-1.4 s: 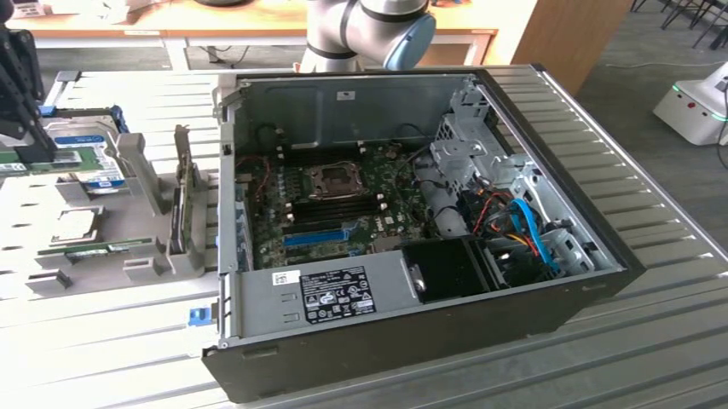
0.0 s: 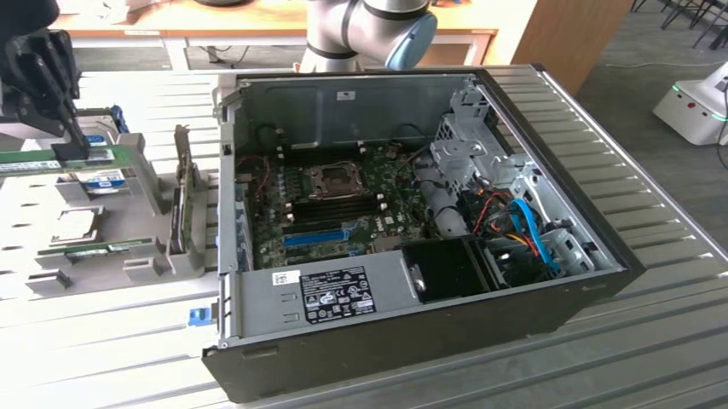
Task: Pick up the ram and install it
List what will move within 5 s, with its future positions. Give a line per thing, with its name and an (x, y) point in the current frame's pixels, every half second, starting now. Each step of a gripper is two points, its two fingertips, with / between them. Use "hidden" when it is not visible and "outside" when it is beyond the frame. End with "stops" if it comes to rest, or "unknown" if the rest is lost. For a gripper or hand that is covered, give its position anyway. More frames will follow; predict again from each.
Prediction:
green RAM stick: (48, 160) (59, 160) (71, 159) (82, 158) (94, 157) (106, 156) (118, 155) (132, 155) (146, 154) (159, 153) (172, 152)
robot gripper: (73, 158)/(76, 153) (84, 157)/(88, 152) (96, 156)/(99, 151) (108, 155)/(111, 150) (120, 154)/(123, 149) (132, 153)/(135, 148) (145, 152)/(148, 147) (159, 151)/(161, 147) (173, 150)/(174, 146) (186, 149)/(187, 145) (198, 149)/(199, 144)

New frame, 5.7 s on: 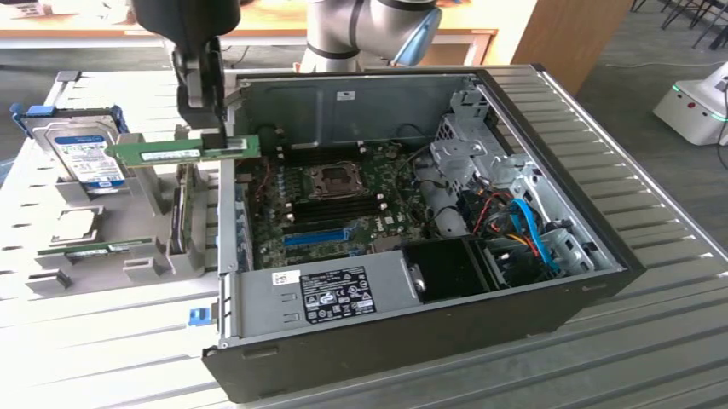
green RAM stick: (188, 151) (199, 150) (212, 149) (224, 148) (237, 147) (250, 146) (263, 145) (273, 145) (283, 144) (294, 144) (304, 143)
robot gripper: (214, 148)/(215, 143) (226, 146)/(227, 142) (238, 145)/(239, 141) (251, 145)/(252, 140) (263, 144)/(264, 139) (276, 143)/(277, 138) (289, 142)/(289, 137) (299, 141)/(299, 137) (310, 140)/(310, 136) (320, 140)/(320, 135) (330, 139)/(330, 134)

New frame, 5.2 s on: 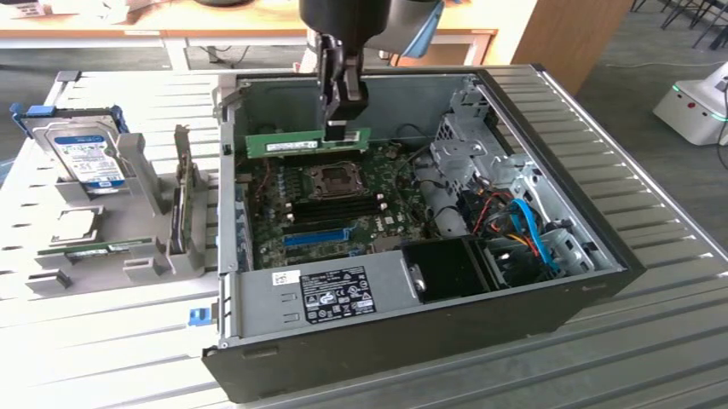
green RAM stick: (308, 143) (316, 143) (324, 142) (331, 141) (337, 141) (340, 140) (339, 138) (339, 136) (338, 135) stops
robot gripper: (334, 139)/(334, 134) (343, 138)/(343, 133) (352, 137)/(351, 133) (358, 137)/(357, 132) (365, 136)/(364, 132) (367, 135)/(366, 131) (366, 134)/(365, 129) (365, 132)/(364, 127) (364, 130)/(363, 126) stops

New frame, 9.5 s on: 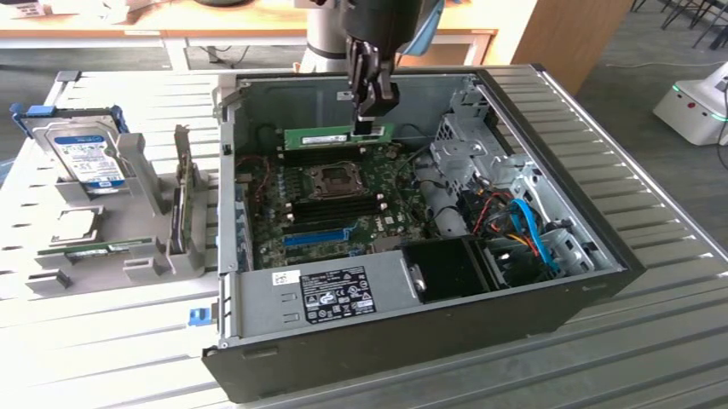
green RAM stick: (339, 137) (341, 137) (342, 137) (342, 137) (342, 137) (342, 140) (341, 143) (341, 148) (341, 153) (341, 158) (340, 163)
robot gripper: (363, 133)/(362, 130) (365, 133)/(364, 130) (366, 133)/(365, 130) (366, 133)/(365, 130) (366, 133)/(365, 130) (366, 135)/(365, 132) (365, 140)/(364, 136) (365, 145)/(364, 142) (363, 151)/(363, 148) (362, 156)/(362, 153) (362, 161)/(361, 157)

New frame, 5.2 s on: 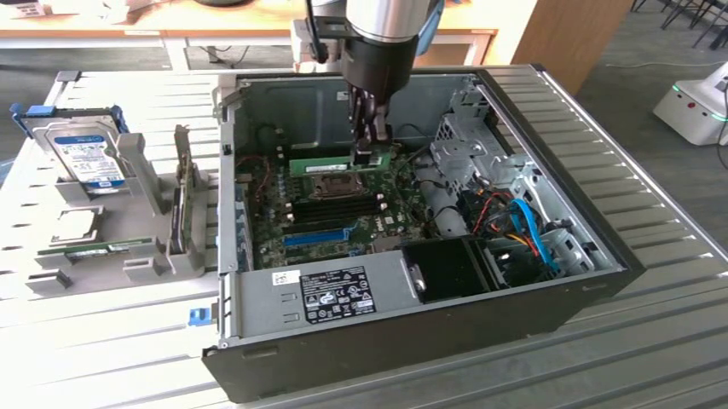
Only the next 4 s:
green RAM stick: (339, 165) (339, 170) (339, 174) (339, 177) (338, 181) (338, 185) (338, 188) (338, 192) (338, 195)
robot gripper: (362, 162)/(361, 159) (361, 167)/(361, 164) (360, 171)/(360, 168) (359, 175)/(359, 172) (359, 179)/(359, 176) (358, 183)/(358, 180) (358, 186)/(358, 183) (358, 190)/(358, 187) (357, 194)/(357, 190)

